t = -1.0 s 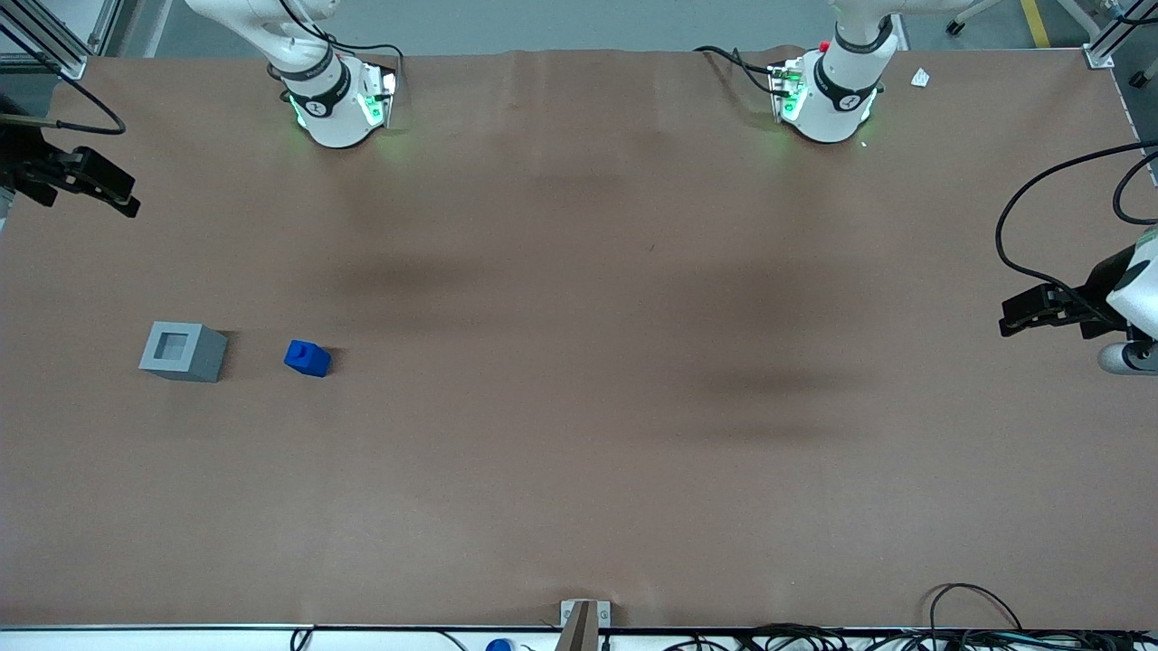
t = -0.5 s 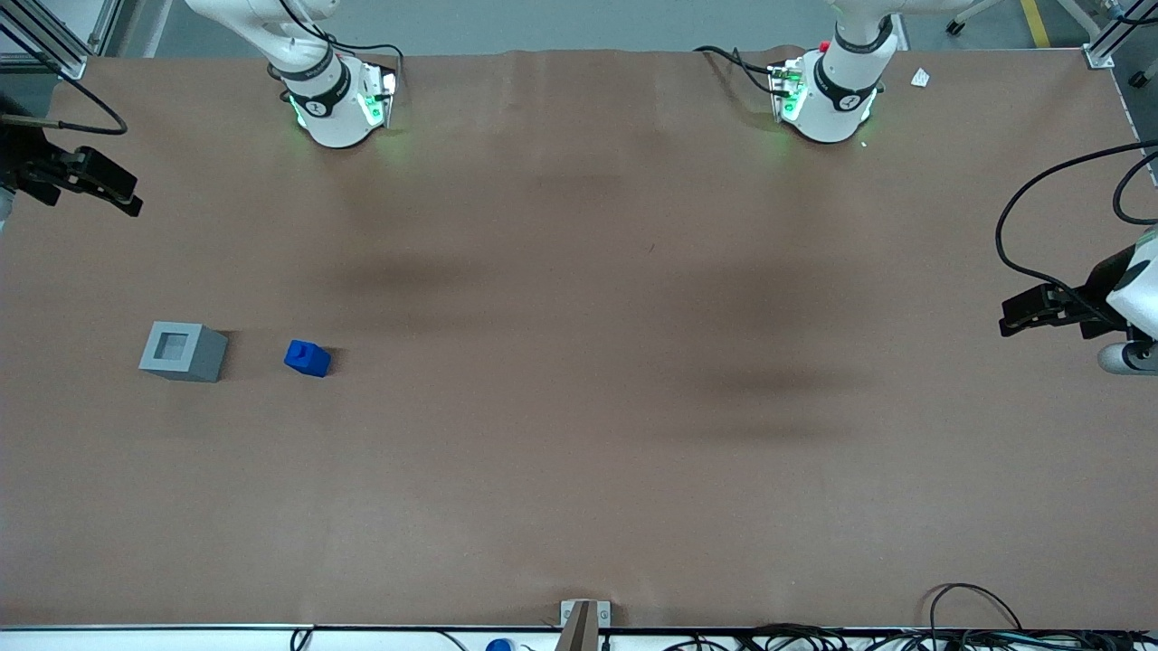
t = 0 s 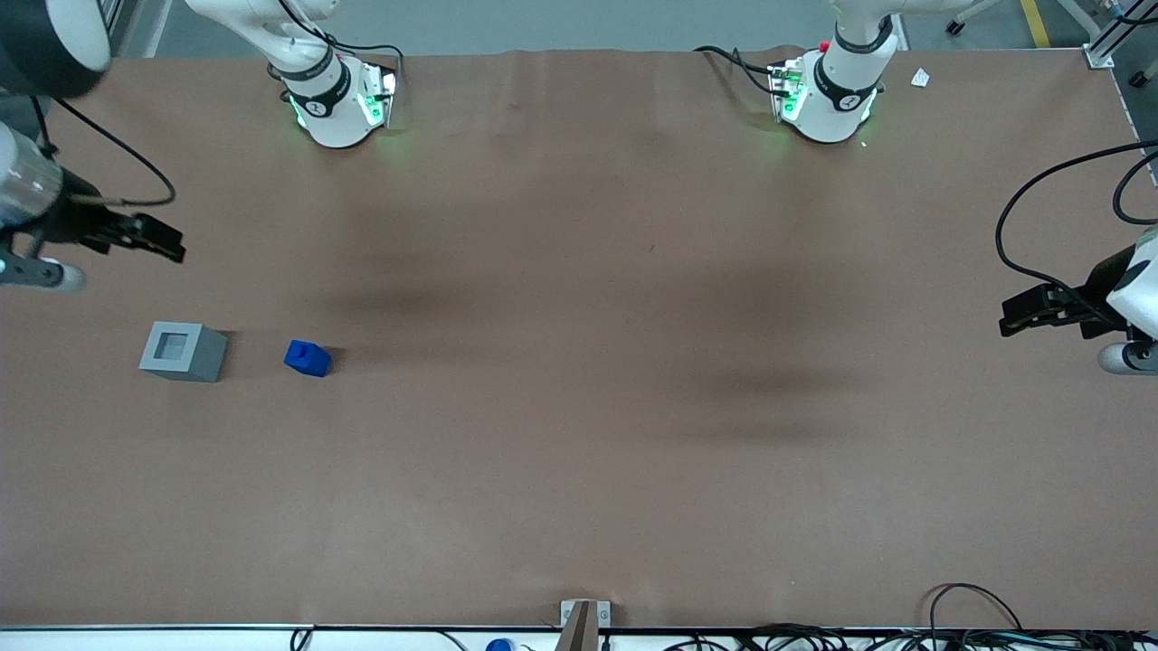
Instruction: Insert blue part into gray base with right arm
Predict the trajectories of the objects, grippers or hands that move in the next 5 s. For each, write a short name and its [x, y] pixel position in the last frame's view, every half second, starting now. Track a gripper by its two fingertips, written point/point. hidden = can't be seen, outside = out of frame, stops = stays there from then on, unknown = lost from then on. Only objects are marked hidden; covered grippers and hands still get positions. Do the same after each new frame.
blue part: [308, 358] [308, 358] [308, 358] [308, 358] [308, 358] [308, 358] [308, 358] [308, 358] [308, 358] [234, 350] [164, 338]
gripper: [113, 247]/[180, 255] [190, 294]/[244, 300] [250, 342]/[298, 347] [269, 351]/[314, 357] [270, 348]/[314, 359] [283, 347]/[326, 359] [280, 355]/[322, 365] [284, 354]/[322, 363] [291, 356]/[315, 361] [216, 352]/[242, 353] [138, 339]/[164, 342]

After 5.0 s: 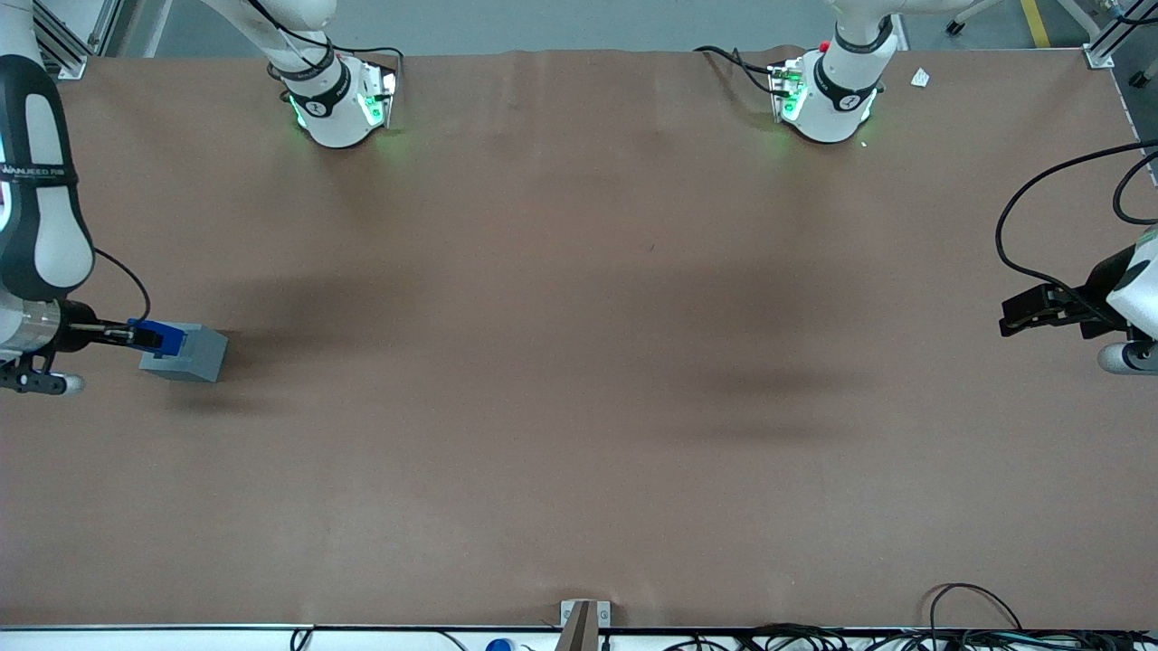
gripper: [134, 337]/[160, 341] [128, 334]/[154, 337] [132, 336]/[159, 339] [141, 336]/[167, 338] [137, 341]/[163, 344] [137, 342]/[163, 345] [144, 338]/[169, 341] [143, 340]/[169, 343] [146, 341]/[172, 343] [126, 341]/[175, 346] [82, 308]/[140, 311]

